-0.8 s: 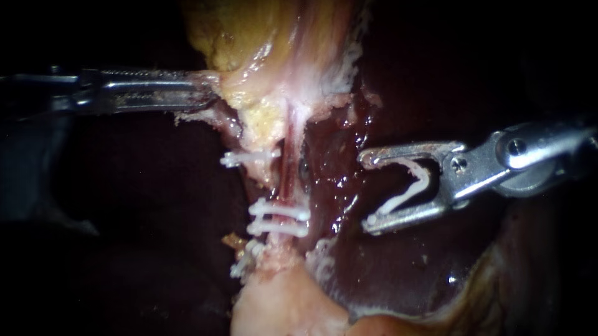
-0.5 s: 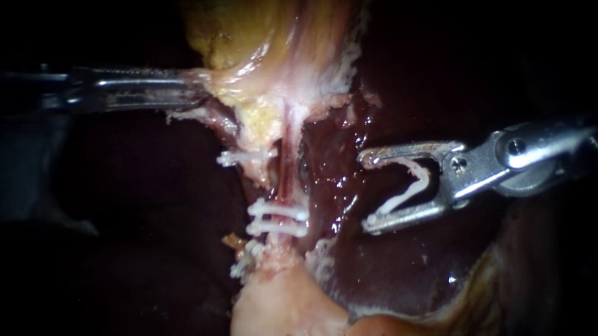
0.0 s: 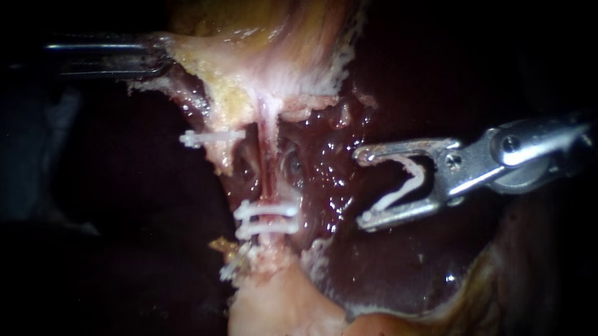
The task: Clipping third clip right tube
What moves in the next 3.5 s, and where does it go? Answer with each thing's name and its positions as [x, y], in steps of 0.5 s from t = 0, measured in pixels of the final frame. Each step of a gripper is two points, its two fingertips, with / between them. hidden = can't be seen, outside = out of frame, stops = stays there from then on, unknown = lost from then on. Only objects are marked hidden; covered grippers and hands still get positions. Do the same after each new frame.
white surgical clip: [401, 181] [340, 174] [303, 172] [276, 171] [267, 171] [263, 172] [262, 170] [260, 165]
right gripper: [355, 156]/[359, 222] [306, 150]/[298, 207] [273, 151]/[261, 202] [247, 153]/[233, 199] [232, 153]/[220, 202] [220, 155]/[212, 205] [216, 160]/[211, 196] [216, 162]/[212, 181]

